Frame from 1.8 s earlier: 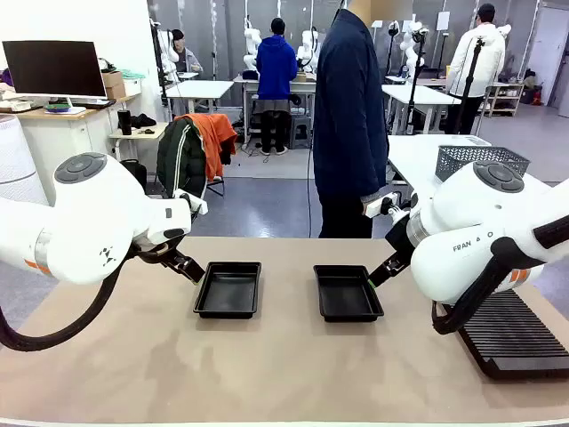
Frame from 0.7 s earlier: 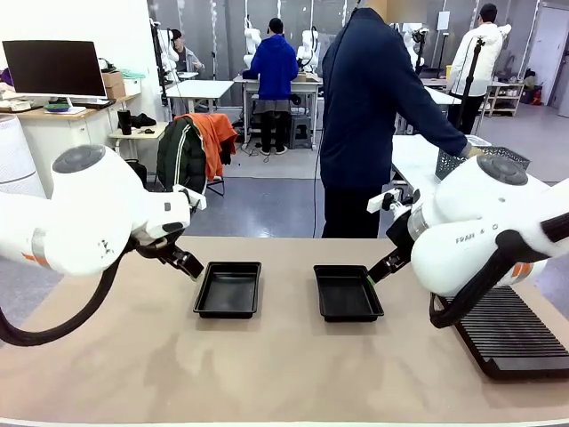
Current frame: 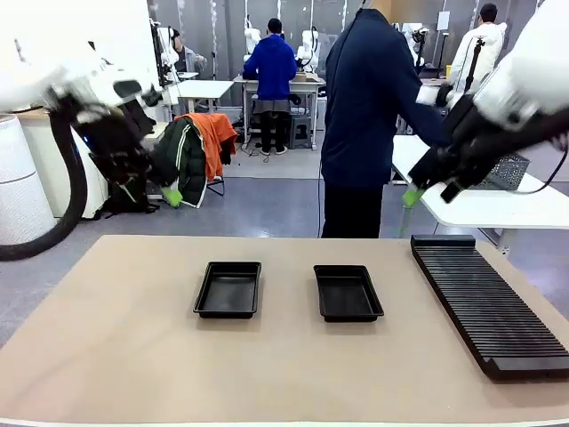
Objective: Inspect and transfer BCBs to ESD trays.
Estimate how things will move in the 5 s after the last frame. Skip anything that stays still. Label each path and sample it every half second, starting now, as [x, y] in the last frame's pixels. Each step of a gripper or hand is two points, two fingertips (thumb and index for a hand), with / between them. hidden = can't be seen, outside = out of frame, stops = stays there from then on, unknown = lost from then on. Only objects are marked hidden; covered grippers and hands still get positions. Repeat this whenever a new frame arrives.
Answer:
hand on the left: [471, 160]/[477, 165] [465, 136]/[469, 142] [459, 111]/[461, 119] [458, 111]/[461, 118] [435, 128]/[437, 133] [426, 134]/[427, 138] [434, 121]/[436, 126] [444, 112]/[447, 117] [449, 112]/[451, 117] [451, 111]/[454, 118] [455, 107]/[458, 118]
hand on the right: outside outside [445, 103]/[453, 100] [447, 105]/[455, 102] [447, 113]/[465, 100] [445, 117]/[468, 101] [443, 115]/[463, 102] [441, 111]/[452, 105] [441, 111]/[447, 109] [442, 111]/[448, 110] outside
robot's left gripper: [175, 201]/[140, 197] [142, 159]/[103, 170] [111, 133]/[73, 158] [96, 122]/[63, 158] [96, 124]/[63, 161] [92, 115]/[58, 152] [92, 96]/[56, 135] [89, 74]/[49, 111] [76, 70]/[33, 106] [67, 70]/[19, 102] [65, 75]/[15, 104]
robot's right gripper: [445, 198]/[410, 199] [492, 168]/[458, 150] [537, 156]/[509, 119] outside/[540, 114] [565, 152]/[536, 115] outside/[541, 93] outside/[545, 71] outside/[547, 68] outside/[566, 56] outside outside

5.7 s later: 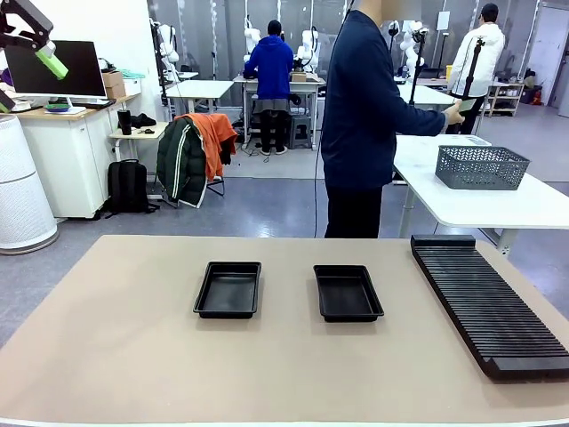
green circuit board: [462, 106] [460, 110] [456, 111] [457, 109] [458, 104] [429, 101] [399, 138] [429, 177] [468, 236] [471, 265] [472, 272]
hand on the left: [461, 101]/[464, 117] [461, 111]/[459, 119] [459, 114]/[454, 121] [459, 111]/[455, 118] [460, 102]/[456, 110] [434, 100]/[439, 108] [391, 159]/[389, 165] [334, 200]/[330, 209] [300, 217]/[296, 223] stops
hand on the right: outside outside outside outside outside [433, 97]/[440, 96] [406, 133]/[413, 136] [435, 170]/[441, 175] [470, 223]/[478, 229] [475, 255]/[482, 260] [477, 244]/[492, 256]

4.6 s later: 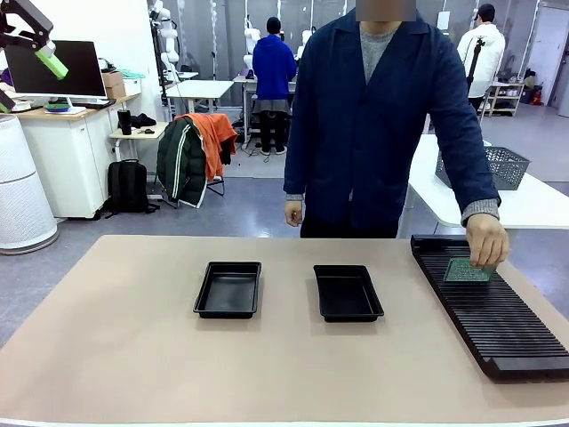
hand on the left: [300, 220]/[296, 225] [297, 221]/[293, 226] [286, 229]/[283, 235] [300, 233]/[296, 239] [333, 234]/[328, 240] [375, 210]/[370, 215] [401, 190]/[397, 196] [443, 146]/[442, 153] [480, 152]/[485, 159] [477, 161]/[482, 167] [479, 161]/[484, 167]
hand on the right: [475, 261]/[481, 265] [477, 240]/[495, 254] [418, 209]/[425, 211] [390, 203]/[395, 205] [384, 189]/[387, 192] outside outside outside outside outside outside
robot's right gripper: outside outside outside outside outside/[559, 126] [533, 175]/[536, 192] [503, 202]/[519, 227] [485, 224]/[500, 249] [475, 243]/[490, 268] [473, 253]/[486, 277] [471, 254]/[483, 279]

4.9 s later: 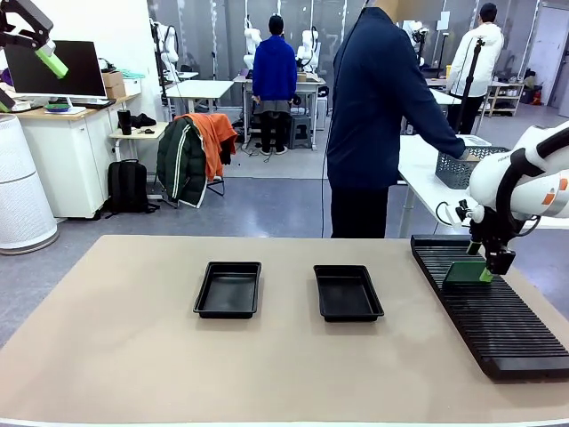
green circuit board: [472, 272] [472, 272] [472, 272] [472, 272] [472, 272] [473, 272] [473, 270] [476, 264] [489, 234] [517, 179] [532, 150]
green circuit board: hidden hidden [475, 125] [461, 113] [453, 106] [453, 108] [453, 109] [453, 109] [451, 114] stops
hand on the left: [477, 161]/[483, 167] [483, 153]/[488, 158] [483, 122]/[487, 126] [469, 110]/[473, 114] [456, 107]/[459, 112] [446, 120]/[445, 126] [438, 130]/[434, 137] [438, 130]/[434, 137] [439, 121]/[439, 127] [445, 113]/[448, 119] [450, 112]/[452, 118]
hand on the right: outside outside outside outside [443, 101]/[461, 93] [443, 107]/[464, 94] [442, 111]/[466, 95] [442, 111]/[465, 95] [442, 113]/[459, 106] [441, 111]/[450, 110] [440, 109]/[448, 107]
robot's right gripper: [472, 254]/[484, 279] [471, 254]/[483, 279] [471, 255]/[482, 278] [472, 261]/[480, 277] [475, 266]/[479, 273] [477, 268]/[477, 269] [477, 268]/[477, 268] [478, 264]/[478, 265] [494, 227]/[494, 228] [523, 165]/[523, 165] [543, 136]/[544, 136]

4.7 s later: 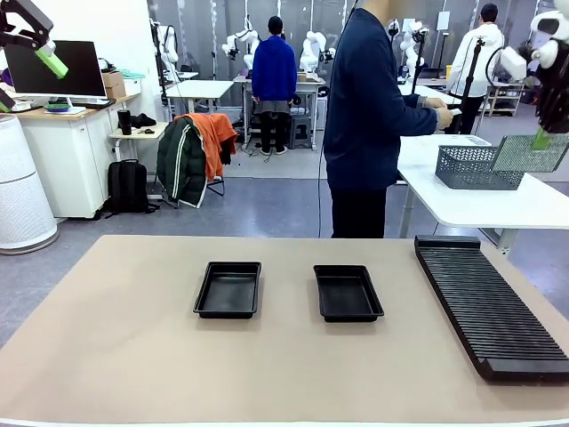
green circuit board: [531, 154] [534, 147] [534, 143] [517, 152] [441, 191] [365, 230] [300, 259] [254, 268] [239, 273] [232, 280] [224, 286]
hand on the right: [440, 109]/[447, 107] [441, 109]/[448, 108] [441, 109]/[448, 109] [440, 109]/[447, 108] [434, 108]/[441, 106] [429, 107]/[436, 104] outside outside outside outside outside
robot's right gripper: [537, 146]/[537, 146] [544, 135]/[544, 136] [542, 135]/[543, 136] [523, 146]/[523, 146] [420, 182]/[419, 181] [366, 227]/[365, 227] [304, 258]/[303, 257] [257, 264]/[257, 263] [238, 272]/[237, 271] [231, 280]/[230, 280] [231, 280]/[231, 279]

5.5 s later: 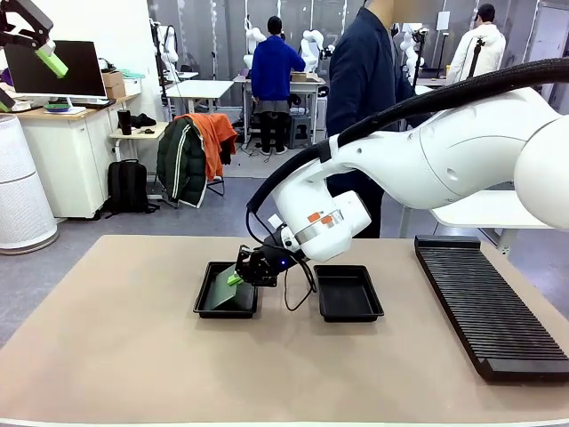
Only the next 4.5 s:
hand on the left: outside [380, 196]/[375, 202] outside [405, 119]/[405, 125] outside outside outside outside outside outside
robot's left gripper: [62, 74]/[12, 104] [62, 74]/[12, 104] [62, 74]/[12, 104] [62, 74]/[12, 104] [62, 74]/[12, 104] [62, 74]/[12, 104] [62, 74]/[12, 104] [62, 74]/[12, 104] [62, 74]/[12, 104] [106, 146]/[60, 168]
robot's right gripper: [231, 281]/[231, 281] [236, 284]/[228, 277] [240, 285]/[222, 272] [254, 273]/[223, 259] [276, 259]/[240, 251] [278, 256]/[241, 248] [276, 256]/[239, 248] [277, 256]/[240, 248] [276, 256]/[240, 248] [287, 246]/[252, 229]

